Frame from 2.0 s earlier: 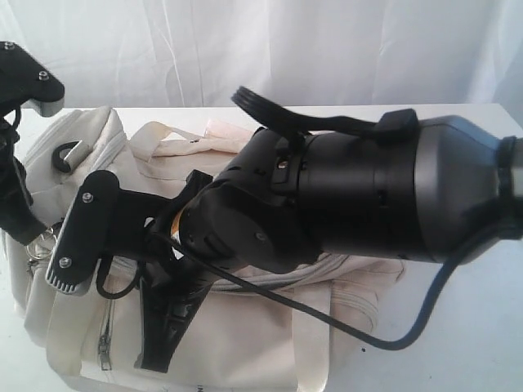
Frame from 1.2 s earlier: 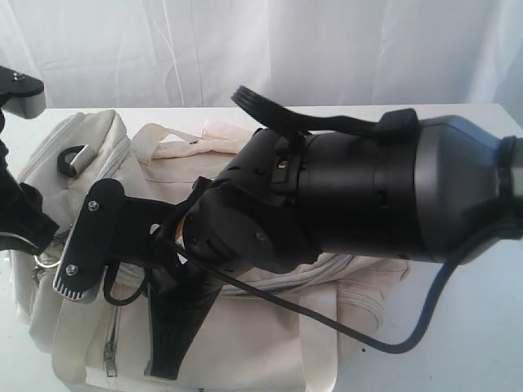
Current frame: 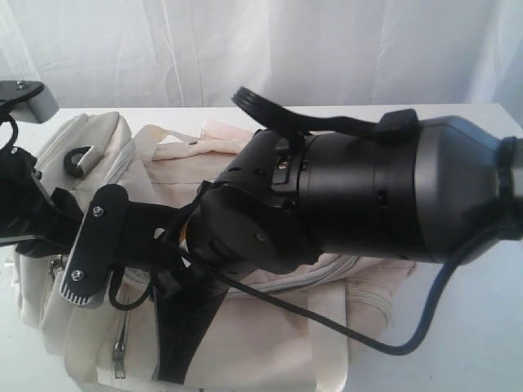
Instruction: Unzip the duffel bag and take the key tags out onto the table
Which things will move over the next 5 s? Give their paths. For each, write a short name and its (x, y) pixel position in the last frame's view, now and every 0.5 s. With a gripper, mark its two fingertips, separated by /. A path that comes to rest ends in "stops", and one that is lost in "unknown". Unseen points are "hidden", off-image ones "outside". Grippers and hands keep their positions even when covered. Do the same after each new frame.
robot's left gripper: (73, 235)/(111, 242) (66, 253)/(104, 262) (74, 266)/(107, 272) (80, 257)/(92, 259) (63, 241)/(68, 242) (85, 217)/(90, 218) (97, 184)/(102, 185) (116, 162)/(121, 163) (127, 142)/(131, 144) (133, 143)/(137, 144) (81, 92)/(122, 103)
robot's right gripper: (164, 298)/(165, 294) (164, 299)/(165, 294) (164, 299)/(165, 295) (164, 299)/(165, 294) (164, 299)/(165, 295) (164, 300)/(165, 295) (164, 300)/(166, 296) (164, 300)/(166, 296) (163, 299)/(164, 295) (164, 305)/(165, 301) (167, 311)/(168, 307)

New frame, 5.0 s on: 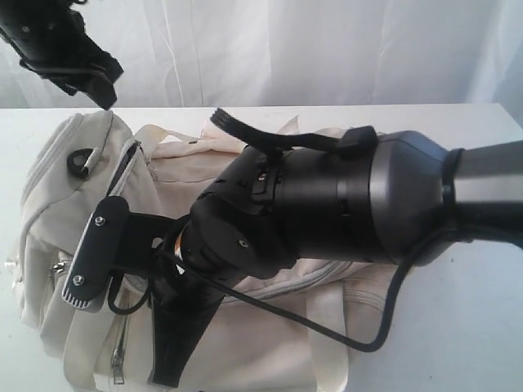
cream duffel bag: (213, 252) (213, 251) (212, 251) (212, 251) (212, 251) (212, 251) (212, 249) (211, 243) stops
robot's left gripper: (81, 92)/(122, 103) (22, 110)/(26, 111) outside outside/(0, 248) outside/(1, 248) outside/(2, 248) (3, 247)/(7, 248) (6, 247)/(10, 248) (6, 247)/(10, 248) (7, 245)/(10, 246) (11, 235)/(14, 236)
robot's right gripper: (167, 311)/(168, 307) (157, 303)/(167, 279) (172, 283)/(192, 229) (215, 289)/(226, 239) (224, 293)/(230, 244) (218, 243)/(221, 228) (225, 153)/(227, 151) (245, 71)/(247, 69) (262, 55)/(263, 53) (264, 55)/(292, 23) (248, 66)/(258, 56)

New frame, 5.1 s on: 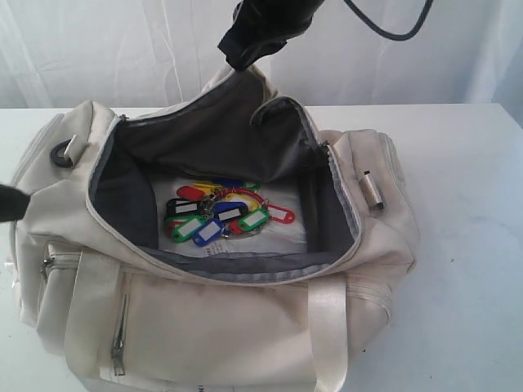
ring of colourful key tags: (225, 211) (225, 211) (225, 211) (225, 211) (225, 211) (225, 211) (225, 211) (225, 211) (221, 213) (212, 216) (207, 216)
robot's left gripper: (21, 212)/(24, 213) (174, 142)/(176, 142) (193, 104)/(195, 104) (178, 87)/(180, 87) (61, 108)/(64, 108) outside outside stops
robot's right gripper: (235, 68)/(239, 64) (240, 144)/(240, 144) (301, 114)/(301, 114) (343, 74)/(343, 74) (284, 89)/(284, 89) (244, 159)/(244, 159) (245, 191)/(269, 176) (246, 202)/(270, 186) (240, 213)/(263, 197) (211, 228)/(237, 214) (216, 222)/(231, 214)

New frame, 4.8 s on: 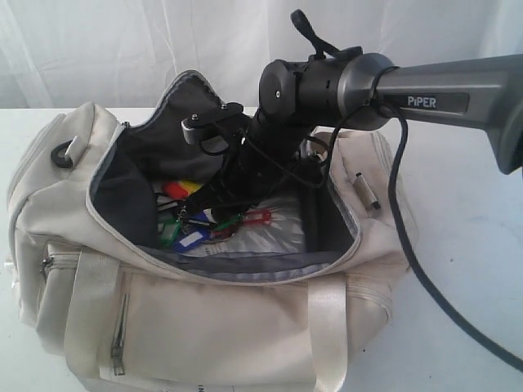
ring of colourful key tags: (209, 216) (203, 216) (225, 214) (243, 217) (246, 218) (245, 218) (243, 221) (241, 225) (255, 196) (288, 190) (376, 167)
robot's right gripper: (213, 225)/(233, 214) (225, 191)/(231, 188) (234, 156)/(235, 156) (239, 128)/(239, 128) (257, 189)/(271, 179) (279, 210)/(302, 193) (282, 216)/(289, 212) (271, 210)/(276, 207) (271, 161)/(276, 157) (302, 139)/(307, 135) (364, 94)/(371, 89)

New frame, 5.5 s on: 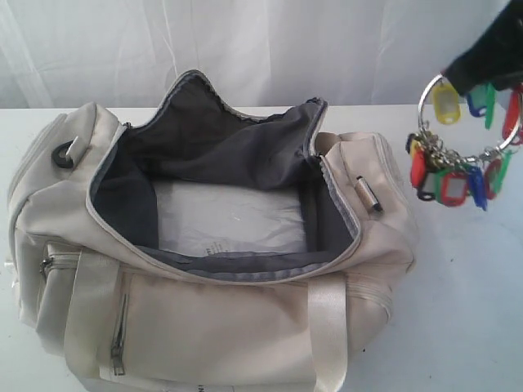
ring of colourful key tags: (464, 143) (463, 275) (448, 330) (433, 334) (418, 339) (412, 341) stops
robot's right gripper: (492, 77)/(501, 72) (518, 229)/outside (428, 283)/(434, 280) (397, 300)/(402, 297) (395, 300)/(417, 291) (402, 252)/(455, 235) (460, 161)/(460, 161) (472, 142)/(472, 142) (472, 143)/(472, 143) (508, 117)/(508, 117) outside

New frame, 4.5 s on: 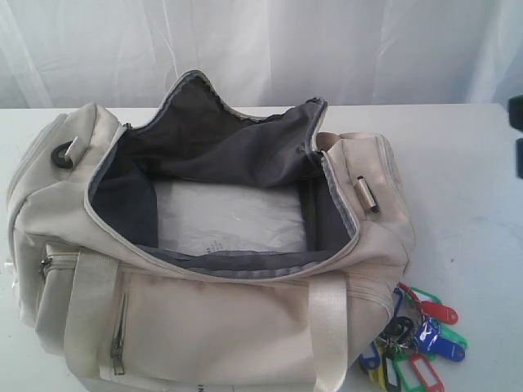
robot's right gripper: (518, 111)/(518, 111) outside outside outside outside outside outside outside outside outside outside

